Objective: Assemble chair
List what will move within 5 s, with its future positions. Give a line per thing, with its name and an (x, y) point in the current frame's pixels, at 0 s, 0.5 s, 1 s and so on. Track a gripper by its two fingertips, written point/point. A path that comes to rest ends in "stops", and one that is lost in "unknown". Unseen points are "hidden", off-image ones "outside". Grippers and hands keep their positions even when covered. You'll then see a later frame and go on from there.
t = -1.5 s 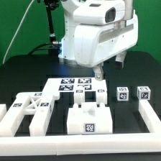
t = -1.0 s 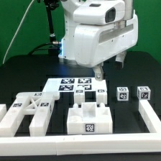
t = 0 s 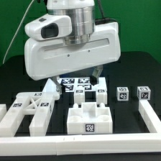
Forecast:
white chair seat: (90, 119) (90, 119) (90, 119) (91, 119) (98, 118) (102, 119) (120, 124) (129, 125) stops
gripper: (64, 93)/(91, 85) (61, 99)/(90, 96) (61, 119)/(89, 116) (67, 121)/(84, 119) (75, 120)/(76, 120) (77, 120)/(78, 120) (94, 128)/(95, 128) (105, 129)/(106, 129) (98, 130)/(113, 129) (91, 131)/(120, 128) (91, 130)/(120, 128)

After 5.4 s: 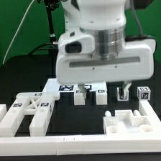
white chair leg: (101, 95) (101, 95) (101, 95) (101, 95) (101, 95) (102, 95) (103, 95) (106, 80) (112, 79) (121, 85) (131, 91)
gripper: (89, 101)/(118, 99) (95, 88)/(123, 85) (93, 88)/(118, 86) (91, 92)/(115, 91) (91, 96)/(115, 95) (97, 96)/(111, 95) (99, 96)/(109, 95) (100, 81)/(111, 80) (108, 77)/(120, 76) (121, 65)/(135, 63) (126, 74)/(141, 72)

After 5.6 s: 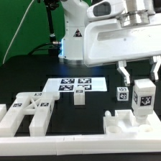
white chair leg: (143, 100) (150, 103) (148, 108) (150, 109) (149, 109) (148, 114) (148, 114) (147, 114) (147, 113) (146, 114) (144, 114)
gripper: (134, 84)/(149, 82) (142, 87)/(156, 85) (140, 94)/(153, 92) (142, 94)/(156, 92) (141, 92)/(154, 90) (139, 99)/(153, 97) (139, 101)/(153, 99) (131, 102)/(160, 98) (131, 101)/outside (132, 110)/outside (128, 112)/(155, 107)

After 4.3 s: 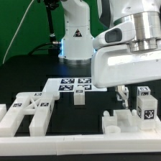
white chair leg: (147, 113) (145, 114) (144, 114) (144, 114) (146, 114) (147, 115) (148, 115) (149, 115) (150, 115) (147, 115) (147, 114)
gripper: (132, 107)/outside (126, 113)/(157, 107) (136, 110)/(150, 109) (139, 109)/(153, 110) (143, 108)/(152, 112) (140, 107)/(157, 112) (137, 106)/outside (136, 112)/outside (142, 111)/(157, 109) (142, 109)/(156, 112) (147, 108)/(157, 112)

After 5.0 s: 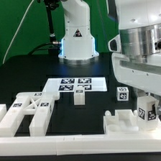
gripper: (147, 108)/(157, 112) (134, 107)/outside (131, 113)/outside (139, 111)/(154, 109) (140, 109)/(154, 111) (147, 106)/(154, 112) (141, 106)/outside (136, 109)/outside (135, 113)/outside (140, 112)/(155, 112) (142, 108)/(150, 113)

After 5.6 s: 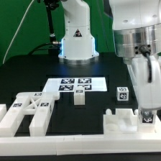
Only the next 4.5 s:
white chair leg: (147, 116) (143, 116) stops
gripper: (144, 108)/(146, 115) (143, 108)/(143, 116) (135, 95)/(138, 107) (134, 91)/(137, 103) (118, 86)/(127, 95) (110, 81)/(129, 88) (97, 87)/(122, 90) (72, 94)/(98, 94) (70, 95)/(94, 93) (71, 91)/(95, 89)

